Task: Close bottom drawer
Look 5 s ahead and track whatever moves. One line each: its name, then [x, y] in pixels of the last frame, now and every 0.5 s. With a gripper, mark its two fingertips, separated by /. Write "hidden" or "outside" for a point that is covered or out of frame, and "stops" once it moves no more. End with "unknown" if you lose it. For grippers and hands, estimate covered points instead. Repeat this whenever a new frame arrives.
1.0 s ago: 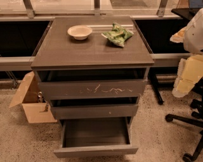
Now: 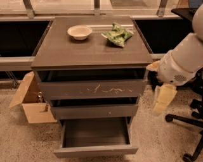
robot gripper with yellow fingers: [147, 68]/[156, 114] [132, 86]/[142, 126] [127, 97]/[137, 135] [121, 113]/[129, 152] [117, 120]/[126, 157] [115, 127]/[124, 159] [113, 141]/[122, 160] [112, 155]/[119, 161] [112, 161]/[115, 161] [111, 161]/[114, 161] [112, 157]/[113, 159]

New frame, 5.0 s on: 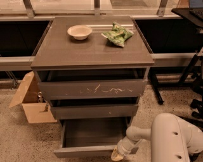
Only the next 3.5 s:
gray drawer: [96, 137] [96, 135] [96, 131] [96, 126] [95, 122] [95, 122] [95, 122] [95, 120]
robot gripper with yellow fingers: [112, 157]/[113, 159] [112, 154]/[114, 158] [112, 149]/[115, 157] [113, 142]/[117, 158] [113, 140]/[115, 147] [115, 139]/[116, 141] [116, 136]/[117, 138] [120, 128]/[125, 147]

